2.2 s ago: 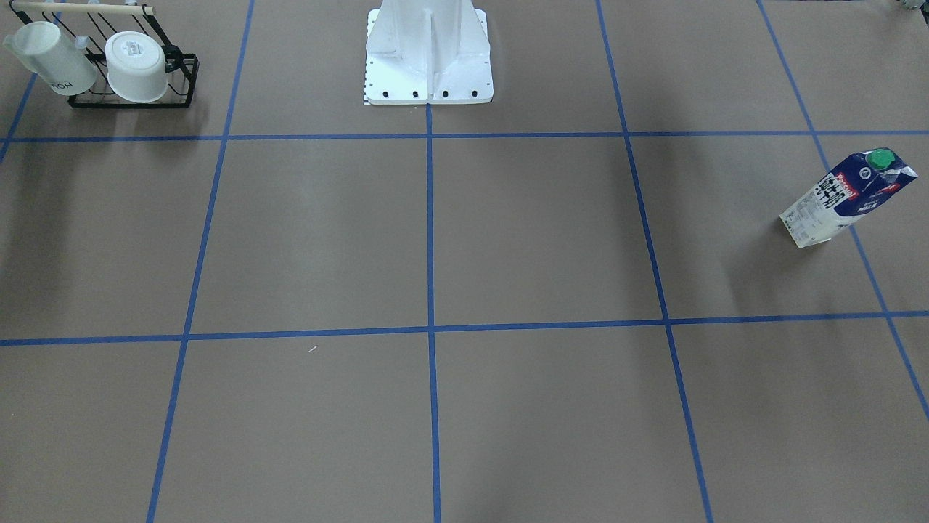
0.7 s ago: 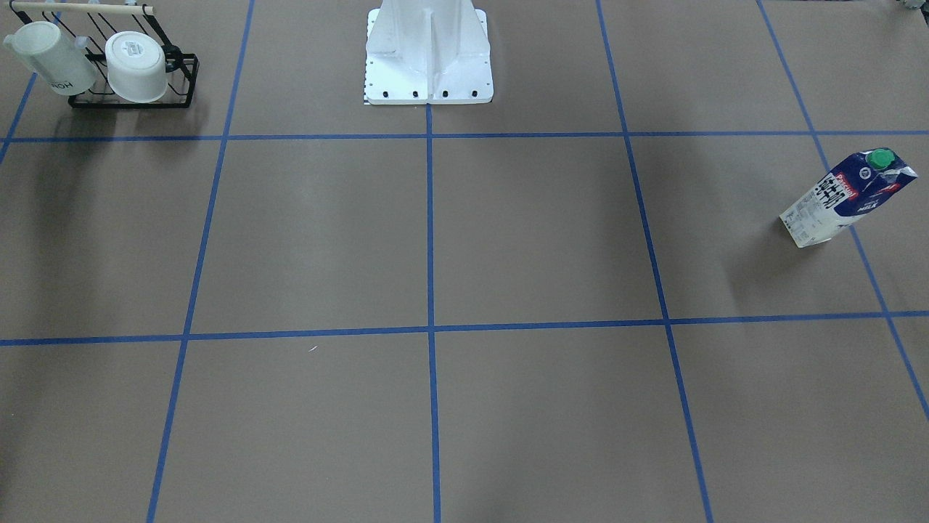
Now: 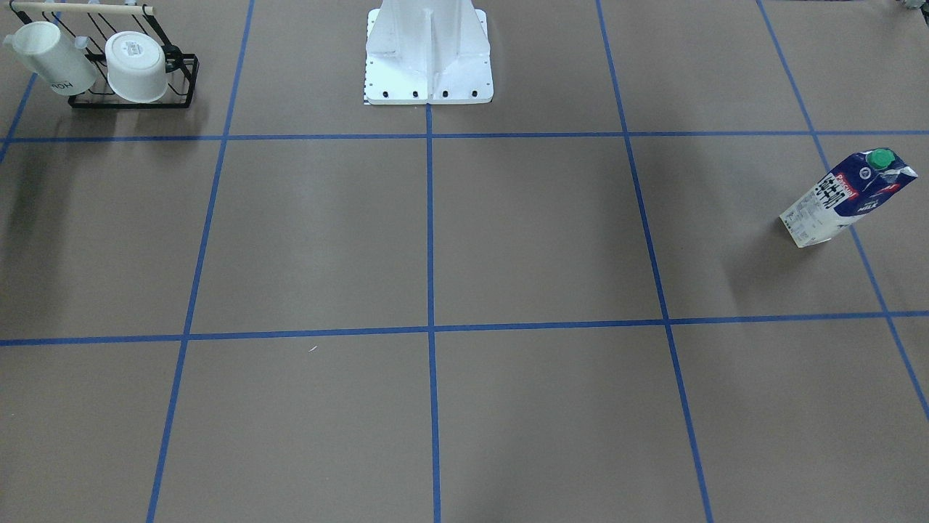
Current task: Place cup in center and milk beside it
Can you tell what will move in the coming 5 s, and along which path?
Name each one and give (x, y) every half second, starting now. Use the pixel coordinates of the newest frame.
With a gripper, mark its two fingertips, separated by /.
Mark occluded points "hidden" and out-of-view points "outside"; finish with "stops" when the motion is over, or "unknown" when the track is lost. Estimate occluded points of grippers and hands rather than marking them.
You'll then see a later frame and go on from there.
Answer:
white mug: hidden hidden hidden hidden hidden hidden (141, 316) (247, 278) (354, 240) (428, 216) (436, 218)
robot's right gripper: outside outside outside outside outside outside (206, 305)/(203, 307) (364, 253)/(361, 254) (434, 210)/(431, 210) (457, 202)/(455, 202) (460, 205)/(458, 205)

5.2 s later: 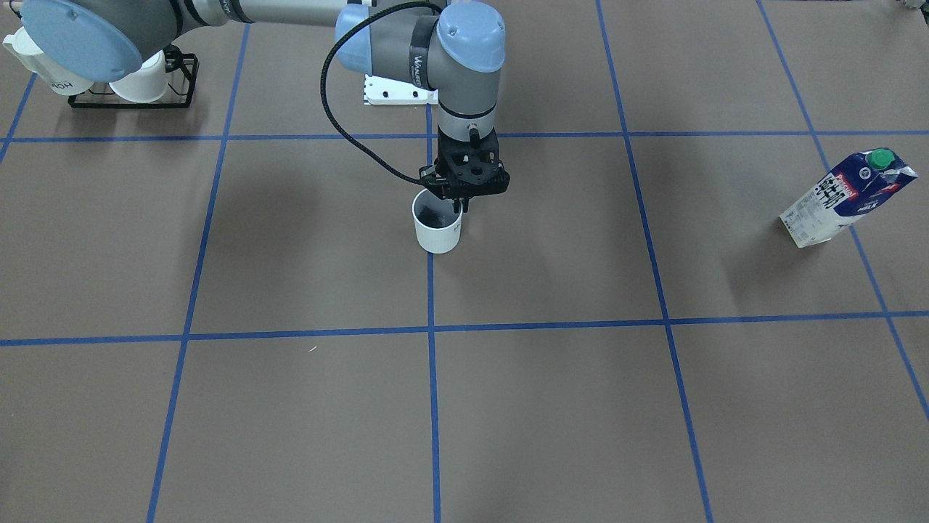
blue and white milk carton: (846, 196) (846, 196) (846, 196) (846, 196) (846, 196) (846, 196) (846, 198) (845, 200) (844, 202) (829, 209) (805, 218)
robot's left gripper: outside outside outside outside outside/(928, 151) (915, 163)/(868, 159) (890, 180)/(842, 179) (885, 192)/(836, 192) (881, 194)/(833, 192) (870, 198)/(838, 195) (864, 200)/(832, 197)
robot's right gripper: (464, 206)/(459, 207) (490, 205)/(451, 212) (400, 254)/(335, 271) (134, 328)/(55, 359) outside outside stops

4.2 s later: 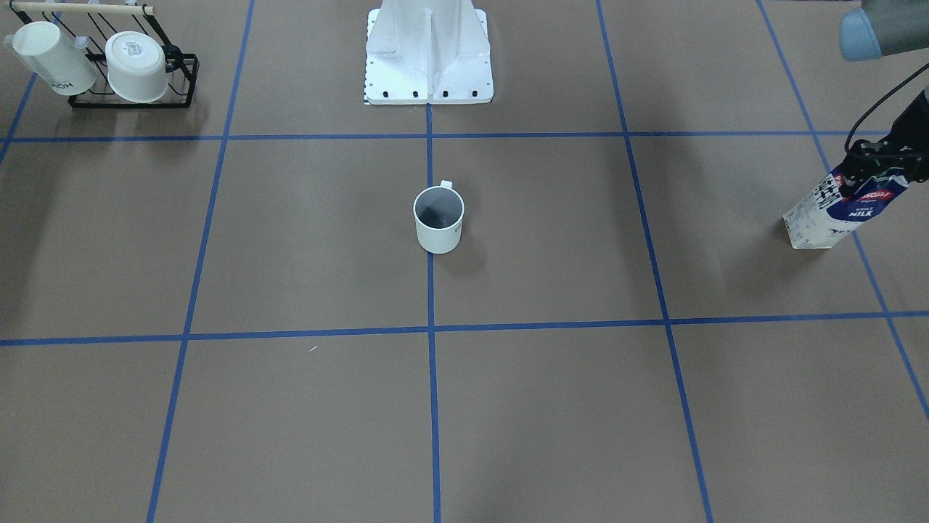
blue and white milk carton: (843, 203) (819, 212) (796, 221) (747, 227) (609, 218) (550, 202) (498, 187) stops
robot's left gripper: (872, 197)/(837, 195) (869, 198)/(836, 195) (858, 204)/(825, 201) (780, 219)/(747, 217) (630, 204)/(596, 204) (544, 178)/(512, 178) (514, 176)/(483, 177) (513, 179)/(478, 179) (524, 166)/(468, 164) (557, 173)/(497, 166) (698, 212)/(634, 198)

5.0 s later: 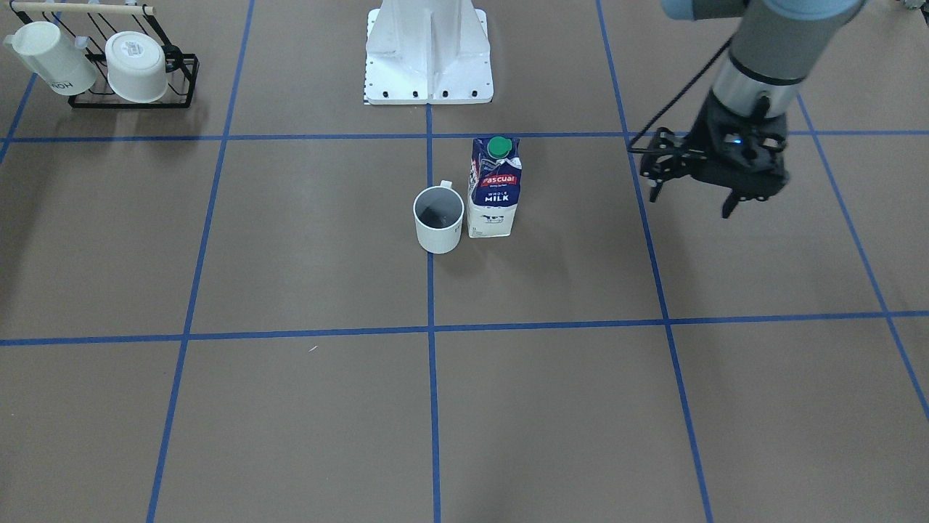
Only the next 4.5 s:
robot's left gripper: (713, 215)/(648, 200) outside/(880, 218) outside outside outside stops

